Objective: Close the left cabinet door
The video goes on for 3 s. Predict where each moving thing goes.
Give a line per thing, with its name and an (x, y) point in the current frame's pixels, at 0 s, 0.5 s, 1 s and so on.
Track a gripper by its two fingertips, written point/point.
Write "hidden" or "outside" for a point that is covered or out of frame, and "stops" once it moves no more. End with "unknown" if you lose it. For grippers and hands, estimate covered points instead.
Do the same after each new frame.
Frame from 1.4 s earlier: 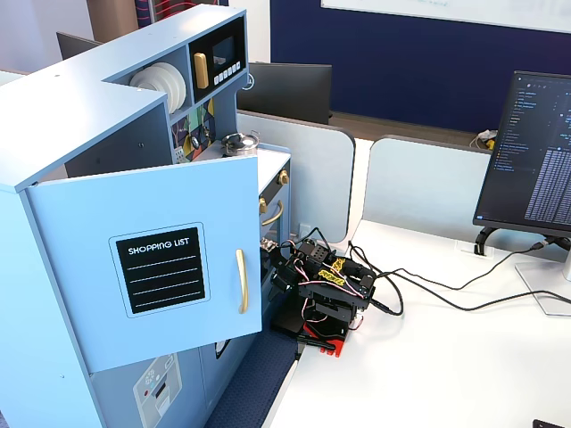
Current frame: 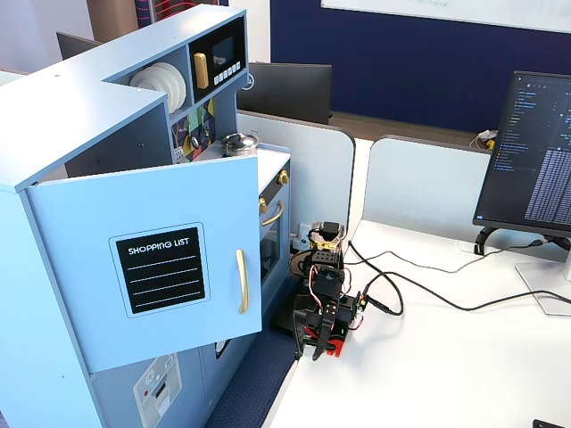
blue cabinet door with shopping list: (155, 259) (145, 251) (134, 243) (124, 235) (114, 230) stops
black robot gripper: (299, 356)/(314, 359) (255, 331)/(266, 337) (210, 306)/(218, 315) (166, 282)/(170, 292) (161, 272)/(163, 282) (186, 280)/(190, 288) (244, 287)/(248, 293)

